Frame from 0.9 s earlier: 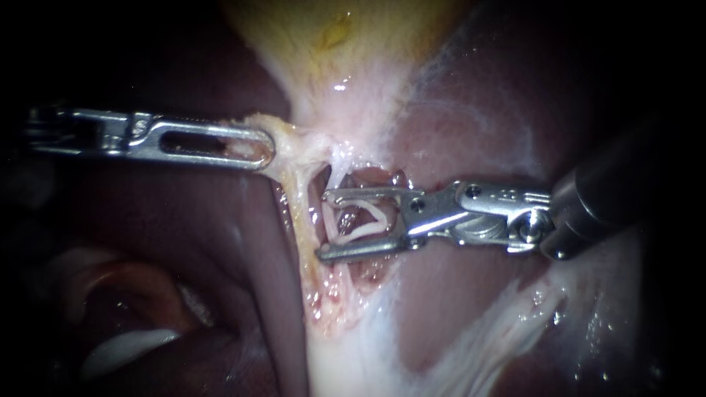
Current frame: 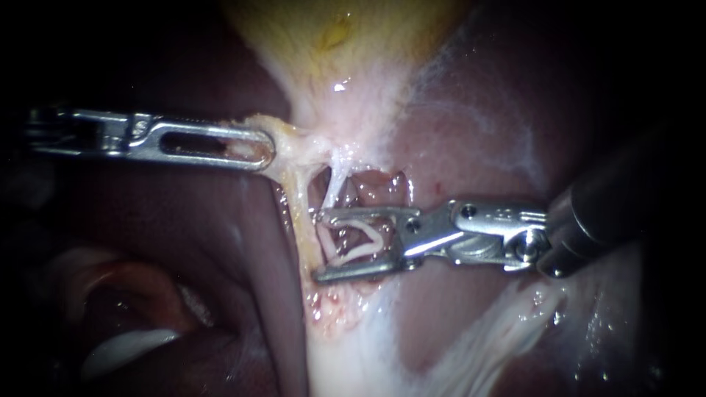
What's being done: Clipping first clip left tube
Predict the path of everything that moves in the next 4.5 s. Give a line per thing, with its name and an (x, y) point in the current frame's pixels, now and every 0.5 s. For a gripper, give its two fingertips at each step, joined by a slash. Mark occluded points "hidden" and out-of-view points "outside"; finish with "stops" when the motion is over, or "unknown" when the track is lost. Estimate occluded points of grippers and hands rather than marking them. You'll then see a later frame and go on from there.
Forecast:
white surgical clip: (353, 241) (368, 249) (383, 256) (394, 260) (398, 259) (371, 257) (351, 257) (340, 260) (332, 281) (313, 292)
right gripper: (318, 215)/(314, 277) (332, 222)/(329, 284) (346, 229)/(343, 291) (356, 233)/(354, 295) (362, 233)/(360, 294) (333, 232)/(330, 292) (318, 232)/(311, 292) (308, 235)/(303, 296) (300, 257)/(295, 318) (276, 268)/(276, 326)

